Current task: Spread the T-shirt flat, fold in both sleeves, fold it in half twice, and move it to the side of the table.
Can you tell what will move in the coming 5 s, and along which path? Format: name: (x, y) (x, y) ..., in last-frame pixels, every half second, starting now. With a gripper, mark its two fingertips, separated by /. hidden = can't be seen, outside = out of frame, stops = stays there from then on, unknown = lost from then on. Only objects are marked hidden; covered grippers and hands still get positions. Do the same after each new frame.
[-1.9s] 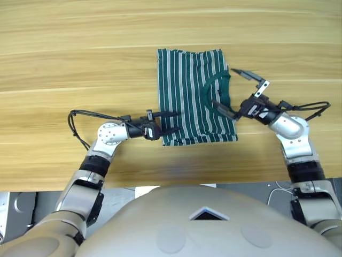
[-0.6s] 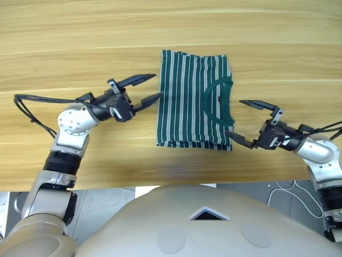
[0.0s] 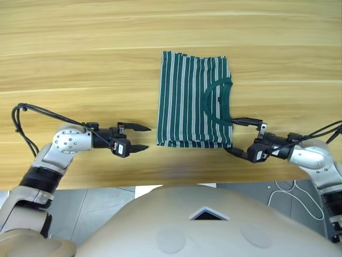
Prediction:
green striped T-shirt: (195, 101) (195, 101) (195, 101) (193, 103) (191, 106) (192, 101) (195, 94) (197, 88) (196, 84) (198, 80) (199, 79)
left gripper: (151, 130)/(149, 147) (161, 118)/(158, 146) (167, 126)/(161, 148) (163, 134)/(159, 147) (158, 142)/(158, 147) (159, 122)/(159, 125) (161, 94)/(162, 97) (164, 66)/(164, 69) (167, 58)/(168, 62) (157, 36)/(164, 49) (151, 28)/(163, 44)
right gripper: (224, 148)/(229, 120) (223, 146)/(225, 128) (222, 143)/(222, 139) (221, 144)/(221, 141) (220, 146)/(220, 143) (223, 127)/(223, 123) (227, 102)/(227, 98) (231, 78)/(232, 73) (226, 75)/(228, 71) (228, 74)/(237, 62) (197, 64)/(214, 36)

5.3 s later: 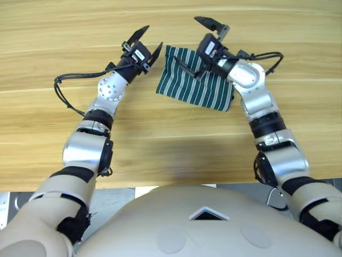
green striped T-shirt: (199, 79) (200, 77) (201, 76) (206, 73) (202, 77) (244, 83) (286, 89) (320, 94) stops
left gripper: (149, 25)/(163, 42) (164, 43)/(172, 53) (180, 61)/(181, 64) (182, 58)/(184, 60) (159, 27)/(172, 46) (138, 26)/(153, 40) (117, 25)/(134, 35) (99, 27)/(118, 33) (98, 40)/(114, 39) (98, 46)/(113, 42) (91, 50)/(105, 48)
right gripper: (174, 56)/(194, 18) (176, 60)/(199, 31) (178, 63)/(205, 45) (179, 60)/(210, 44) (193, 48)/(225, 33) (235, 58)/(267, 47) (278, 67)/(309, 61) (317, 59)/(341, 58) (299, 12)/(311, 20) (239, 28)/(265, 31) (236, 47)/(270, 44)

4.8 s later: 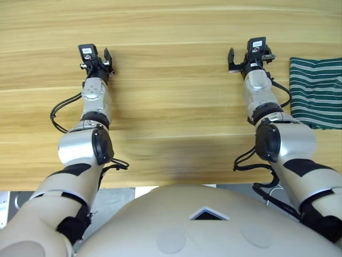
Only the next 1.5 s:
left gripper: (92, 49)/(106, 48) (88, 51)/(103, 49) (82, 53)/(97, 50) (78, 54)/(92, 50)
right gripper: (232, 47)/(266, 44) (241, 47)/(275, 44) stops

